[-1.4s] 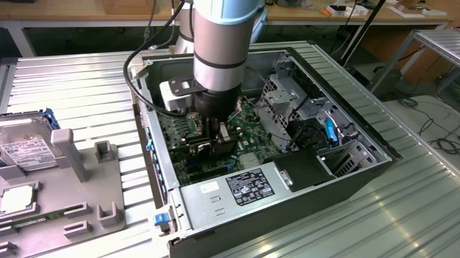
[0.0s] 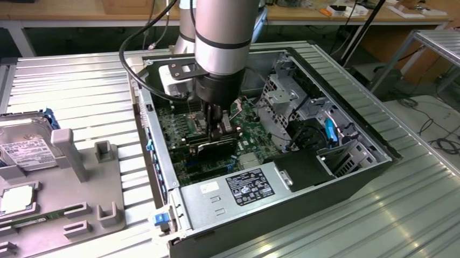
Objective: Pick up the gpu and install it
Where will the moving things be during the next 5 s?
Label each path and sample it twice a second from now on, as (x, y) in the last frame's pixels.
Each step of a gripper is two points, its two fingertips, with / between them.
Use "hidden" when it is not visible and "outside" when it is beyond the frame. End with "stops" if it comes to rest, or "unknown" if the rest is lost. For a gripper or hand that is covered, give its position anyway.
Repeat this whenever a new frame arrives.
gripper: (210, 132)/(214, 139) (212, 134)/(212, 134) (212, 134)/(212, 134) (212, 133)/(212, 133) (213, 132)/(213, 132) (212, 132)/(213, 132) (206, 138)/(206, 139) (205, 139)/(205, 139) stops

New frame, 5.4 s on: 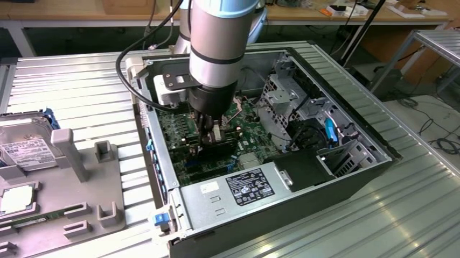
gripper: (204, 142)/(204, 143) (203, 143)/(204, 143) (203, 144)/(203, 144) (204, 142)/(204, 143) (204, 138)/(204, 139) (202, 138)/(202, 138) (198, 138)/(198, 138) (196, 139)/(196, 139) (193, 137)/(193, 138) (190, 136)/(190, 136) (185, 135)/(185, 135)

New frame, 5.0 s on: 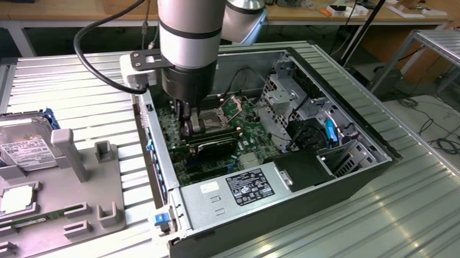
gripper: (185, 135)/(185, 135) (182, 135)/(183, 135) (179, 135)/(179, 136) (178, 137)/(178, 137) (174, 139)/(174, 139) (173, 139)/(173, 139) (172, 139)/(172, 140) (171, 140)/(171, 140) stops

